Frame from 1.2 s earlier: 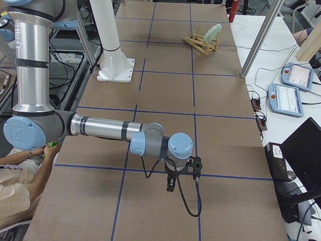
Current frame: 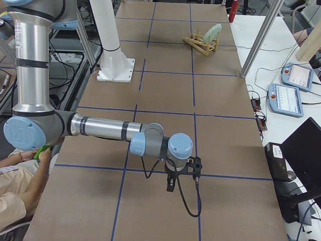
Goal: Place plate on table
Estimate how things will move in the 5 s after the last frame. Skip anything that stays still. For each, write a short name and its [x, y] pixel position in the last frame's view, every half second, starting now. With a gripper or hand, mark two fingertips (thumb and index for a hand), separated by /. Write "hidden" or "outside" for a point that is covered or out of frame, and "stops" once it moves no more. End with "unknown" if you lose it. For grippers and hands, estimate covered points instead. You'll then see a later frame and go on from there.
pale green plate: [212, 34] [212, 34] [212, 34] [212, 34] [212, 34] [212, 34] [207, 34] [201, 34] [194, 35] [179, 44] [169, 51]
right gripper: outside outside outside outside [214, 26]/[220, 24] [217, 27]/[219, 25] [213, 28]/[214, 26] [208, 29]/[209, 28] [202, 31]/[203, 30] [186, 46]/[187, 44] [181, 50]/[182, 49]
hand on the right: [42, 152]/[47, 148] [42, 152]/[47, 148] [42, 152]/[47, 148] [42, 152]/[47, 147] [42, 152]/[47, 147] [41, 151]/[46, 146] [43, 151]/[48, 145] [47, 150]/[52, 145] [50, 149]/[55, 145] [48, 148]/[52, 144] [47, 148]/[50, 144]

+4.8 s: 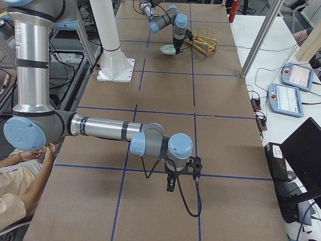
right gripper: [177, 54]/[178, 53] [186, 44]/[187, 43] [195, 35]/[196, 33] outside outside outside outside outside outside outside outside

